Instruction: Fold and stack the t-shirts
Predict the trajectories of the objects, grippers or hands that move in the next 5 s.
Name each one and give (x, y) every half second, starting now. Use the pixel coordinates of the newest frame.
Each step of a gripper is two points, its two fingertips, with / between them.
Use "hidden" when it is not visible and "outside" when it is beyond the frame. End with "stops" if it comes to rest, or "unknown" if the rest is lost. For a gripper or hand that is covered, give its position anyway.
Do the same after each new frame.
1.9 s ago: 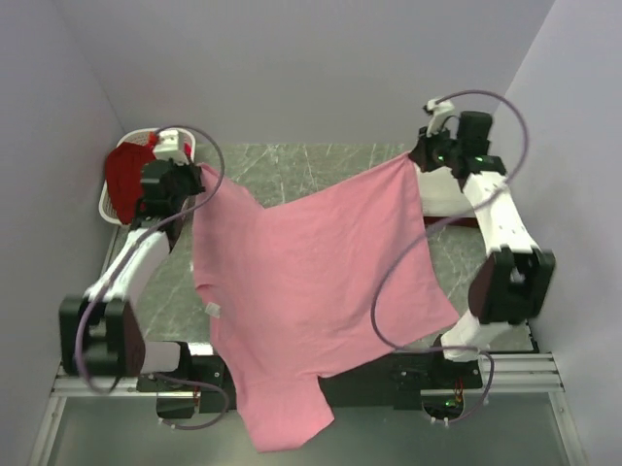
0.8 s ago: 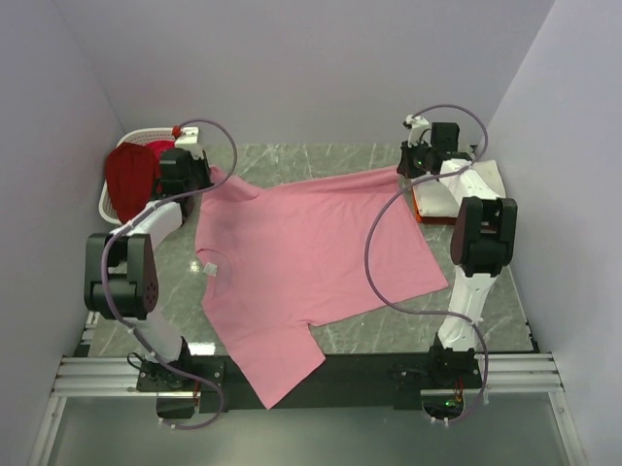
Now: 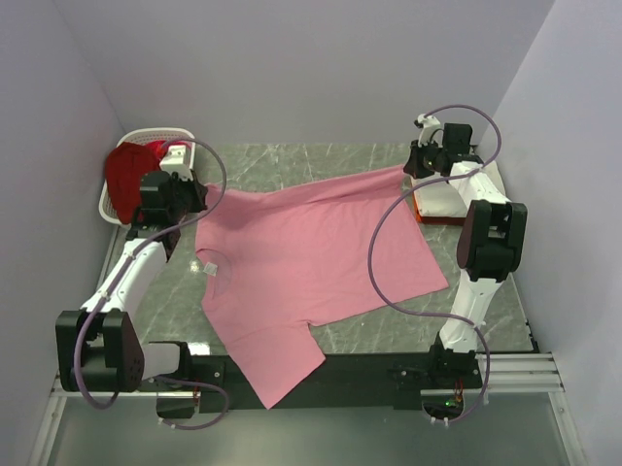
pink t-shirt: (306, 264) (306, 267) (308, 272) (308, 275) stops
robot's left gripper: (206, 188)/(206, 188) (208, 198)/(208, 198) (217, 214)/(217, 214) (218, 221)/(218, 221) (223, 230)/(223, 230) (231, 241)/(231, 241) (239, 253)/(253, 253) (242, 236)/(255, 233) (236, 234)/(249, 232) (242, 239)/(248, 238) (255, 238)/(255, 238)
robot's right gripper: (405, 168)/(405, 168) (405, 173)/(405, 173) (407, 176)/(407, 176) (409, 190)/(409, 190) (409, 197)/(418, 193) (410, 188)/(420, 183) (407, 189)/(418, 184) (392, 203)/(401, 197) (388, 214)/(397, 208) stops

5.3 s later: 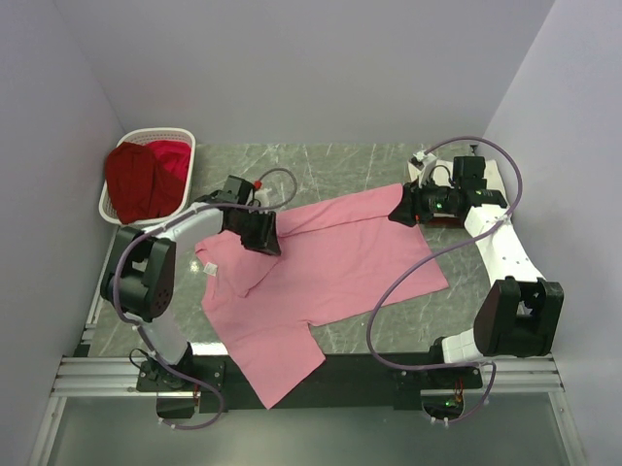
robot's left gripper: (272, 253)/(280, 253) (267, 230)/(280, 233) (232, 238)/(255, 239) (211, 234)/(239, 234) (210, 234)/(239, 234) (209, 234)/(238, 233) (209, 233)/(238, 233) (229, 253)/(251, 248) (235, 293)/(249, 283) (237, 298)/(246, 289) (239, 295)/(245, 290)
robot's right gripper: (388, 217)/(397, 210) (389, 219)/(397, 212) (325, 244)/(327, 236) (284, 247)/(290, 238) (277, 251)/(284, 243) (279, 253)/(280, 252) (283, 256)/(283, 256) (293, 256)/(297, 253) stops

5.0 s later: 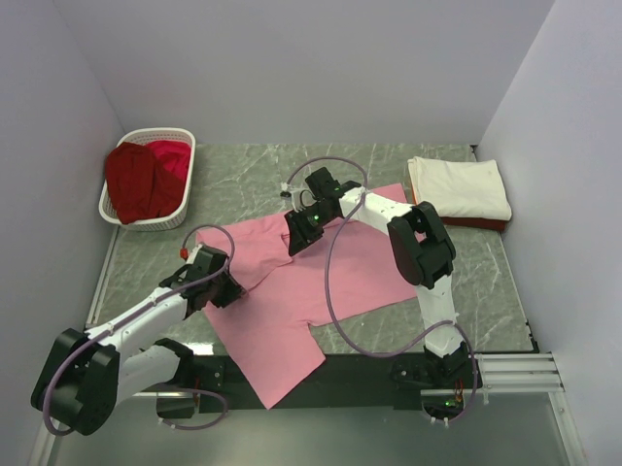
robot's left gripper: (239, 295)/(244, 290) (241, 290)/(242, 290) (243, 288)/(243, 287) (242, 284)/(242, 284) (239, 282)/(239, 282) (242, 287)/(243, 287) (228, 268)/(250, 255) (256, 238)/(276, 253) (306, 325)/(317, 347) (272, 405)/(283, 422) (269, 396)/(279, 409)
robot's right gripper: (289, 255)/(294, 251) (287, 253)/(292, 249) (286, 259)/(290, 256) (287, 258)/(287, 258) (291, 255)/(291, 255) (293, 254)/(293, 254) (307, 247)/(311, 242) (351, 256)/(350, 240) (370, 266)/(369, 251) (377, 259)/(378, 247) (377, 259)/(379, 247)

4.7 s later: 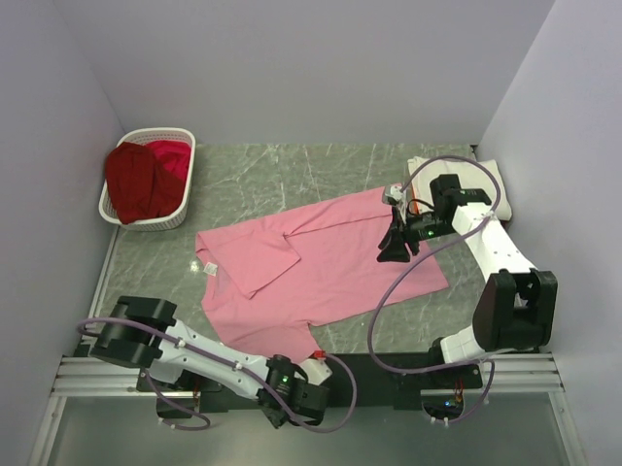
pink t-shirt: (306, 277) (306, 277) (306, 276) (307, 275) (308, 273) (308, 271) (308, 271) (308, 270) (310, 264) (311, 255) (313, 250)
robot's left gripper: (266, 400)/(277, 415) (268, 395)/(277, 406) (265, 400)/(269, 406) (275, 392)/(276, 393) (295, 353)/(295, 353) (290, 347)/(291, 348) (289, 347)/(289, 347) (288, 340)/(288, 340) (282, 301)/(282, 301) (262, 265)/(263, 265) (248, 239)/(248, 239)
robot's right gripper: (377, 259)/(378, 247) (378, 259)/(379, 248) (378, 260)/(379, 248) (387, 263)/(388, 251) (433, 287)/(433, 282) (445, 287)/(444, 281) (445, 290)/(444, 281) (444, 283)/(444, 283) (431, 268)/(431, 268) (428, 242)/(428, 242) (424, 232)/(424, 232)

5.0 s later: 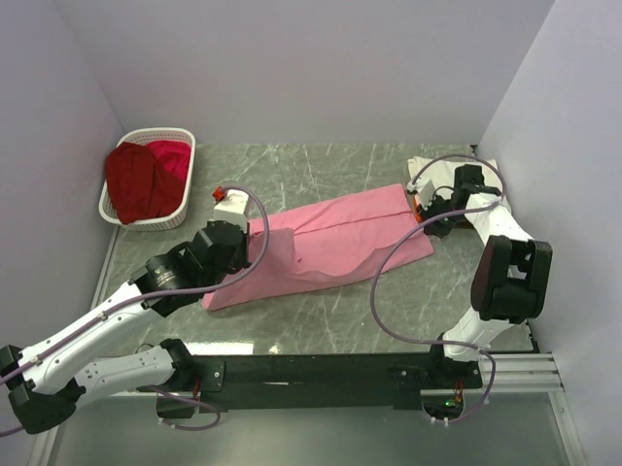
robot's left gripper: (248, 239)/(248, 239) (243, 227)/(243, 227) (238, 224)/(238, 224) (240, 223)/(240, 223) (239, 225)/(239, 225) (213, 233)/(232, 232) (218, 212)/(239, 210) (188, 221)/(221, 219) stops
robot's right gripper: (424, 232)/(424, 232) (420, 230)/(420, 230) (420, 226)/(420, 226) (414, 227)/(419, 223) (410, 216)/(416, 210) (391, 224)/(397, 218) (328, 227)/(331, 220) (264, 232)/(270, 228) (257, 226)/(263, 224) (256, 232)/(261, 229) (258, 231)/(265, 228)

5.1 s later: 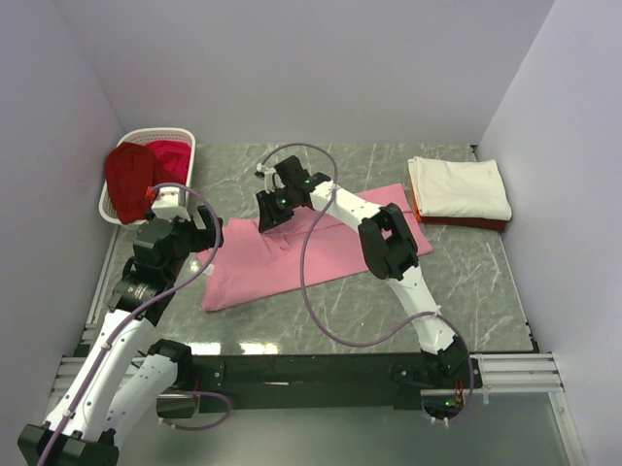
robot's left gripper: (188, 221)/(220, 219) (188, 221)/(220, 219) (188, 222)/(220, 219) (188, 222)/(221, 219) (188, 222)/(221, 219) (188, 222)/(221, 219) (188, 222)/(221, 219) (188, 222)/(221, 219) (193, 227)/(223, 216) (219, 302)/(229, 281) (217, 302)/(224, 278)
robot's right gripper: (259, 231)/(265, 228) (260, 232)/(266, 229) (260, 236)/(263, 234) (264, 230)/(264, 230) (272, 224)/(272, 224) (284, 229)/(284, 229) (285, 225)/(286, 225) (303, 220)/(307, 218) (358, 249)/(370, 217) (378, 279)/(379, 250) (385, 274)/(386, 246)

